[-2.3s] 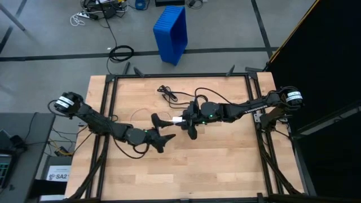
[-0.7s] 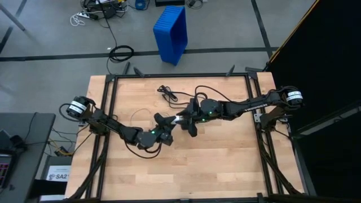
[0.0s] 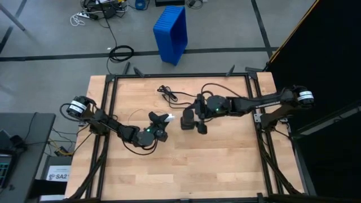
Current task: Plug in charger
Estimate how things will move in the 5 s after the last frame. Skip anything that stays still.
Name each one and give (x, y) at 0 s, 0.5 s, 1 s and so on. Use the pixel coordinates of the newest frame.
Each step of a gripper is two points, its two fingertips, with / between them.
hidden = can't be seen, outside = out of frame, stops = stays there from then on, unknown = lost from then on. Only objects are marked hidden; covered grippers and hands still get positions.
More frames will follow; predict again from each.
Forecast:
white charger: (169, 118) (173, 116) (174, 112) (173, 112) (172, 113) (172, 113) (173, 114) (174, 116) (175, 116) (174, 115) (173, 114)
robot's left gripper: (169, 115)/(170, 119) (174, 112)/(174, 116) (175, 110)/(175, 114) (175, 110)/(175, 114) (173, 110)/(173, 113) (176, 113)/(176, 117) stops
robot's right gripper: (185, 122)/(185, 110) (193, 121)/(193, 109) (191, 119)/(191, 108) (185, 122)/(184, 111) (185, 118)/(183, 111) (184, 118)/(183, 112) (185, 119)/(184, 113) (185, 119)/(183, 113) (185, 120)/(183, 114) (184, 119)/(183, 113) (181, 118)/(181, 112)

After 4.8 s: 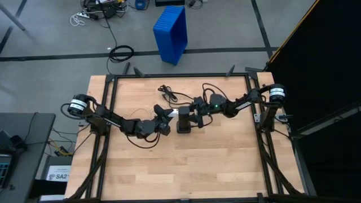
robot's left gripper: (175, 111)/(175, 115) (176, 113)/(176, 117) (177, 113)/(177, 117) (176, 110)/(177, 117) (175, 111)/(177, 119) (167, 109)/(169, 115) (167, 109)/(169, 116) (166, 108)/(168, 114) (166, 103)/(167, 105) (150, 95)/(150, 95) (143, 100)/(143, 100)
robot's right gripper: (181, 118)/(181, 112) (181, 119)/(181, 113) (181, 119)/(180, 113) (181, 117)/(180, 111) (182, 118)/(181, 110) (183, 119)/(182, 111) (183, 121)/(182, 108) (185, 120)/(183, 108) (194, 112)/(193, 101) (210, 103)/(210, 103) (222, 103)/(222, 103)

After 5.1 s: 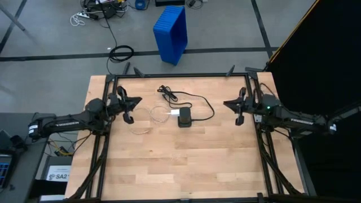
robot's left gripper: (142, 98)/(142, 98) (138, 95)/(138, 95) (135, 100)/(135, 100) (140, 106)/(140, 106) (141, 109)/(141, 109) (142, 110)/(142, 110) (141, 107)/(141, 107) (141, 103)/(141, 103) (151, 103)/(151, 103) (157, 108)/(157, 108) (164, 114)/(164, 115)
robot's right gripper: (224, 103)/(224, 102) (231, 102)/(231, 102) (228, 103)/(228, 103) (226, 106)/(226, 106) (226, 104)/(226, 103) (226, 104)/(226, 104) (227, 100)/(227, 100) (225, 99)/(225, 99) (212, 104)/(212, 104) (193, 114)/(193, 113) (190, 115)/(191, 108)

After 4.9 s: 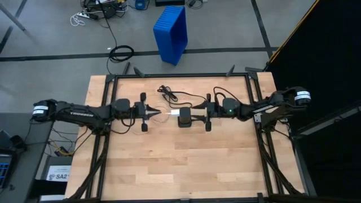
white charger: (175, 112) (175, 112) (174, 113) (174, 112) (172, 113) (171, 113) (171, 114) (170, 114) (168, 113) (168, 115) (170, 117)
black power socket tower: (184, 117) (184, 117) (183, 118) (183, 118) (181, 119) (180, 120) (181, 120) (186, 118) (195, 114) (202, 113) (205, 115)
robot's left gripper: (162, 112)/(162, 112) (172, 113)/(171, 120) (173, 113)/(172, 121) (173, 113)/(173, 121) (172, 111)/(172, 118) (174, 110)/(174, 117) (174, 110)/(174, 115) (173, 111)/(173, 115) (171, 108)/(172, 113) (173, 113)/(173, 118) (174, 114)/(174, 119)
robot's right gripper: (191, 115)/(191, 108) (186, 119)/(187, 109) (181, 120)/(182, 110) (180, 119)/(181, 111) (179, 118)/(180, 112) (178, 119)/(178, 113) (178, 120)/(178, 113) (179, 121)/(179, 114) (186, 118)/(187, 110) (202, 112)/(204, 105) (202, 116)/(204, 108)

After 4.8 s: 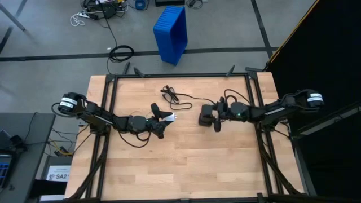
white charger: (170, 117) (170, 117) (172, 117) (174, 116) (175, 116) stops
robot's right gripper: (203, 115)/(205, 108) (202, 116)/(205, 104) (202, 110)/(205, 99) (181, 117)/(184, 105) (174, 119)/(175, 110) (174, 117)/(174, 115) (175, 117)/(175, 114) (175, 118)/(175, 115) (176, 119)/(176, 116) (176, 120)/(176, 117) (175, 117)/(176, 114)

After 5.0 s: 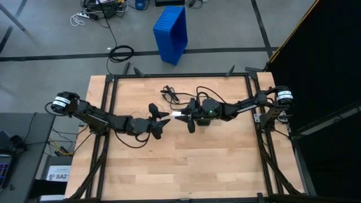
white charger: (177, 114) (177, 114) (177, 114) (177, 114) (179, 119) (183, 128) (189, 134) (195, 136) (195, 139) (195, 141) (195, 142)
robot's left gripper: (170, 114)/(171, 119) (171, 113)/(172, 116) (172, 115)/(172, 117) (172, 115)/(172, 116) (167, 112)/(167, 112) (166, 121)/(166, 121) (166, 122)/(166, 122) (168, 124)/(168, 124) (169, 124)/(169, 124) (169, 124)/(169, 124) (170, 121)/(169, 126)
robot's right gripper: (175, 117)/(176, 114) (175, 117)/(176, 114) (175, 117)/(175, 114) (175, 117)/(175, 114) (177, 117)/(177, 115) (179, 130)/(179, 126) (187, 137)/(187, 134) (195, 139)/(195, 136) (193, 142)/(194, 139) (192, 146)/(193, 138) (193, 147)/(193, 138)

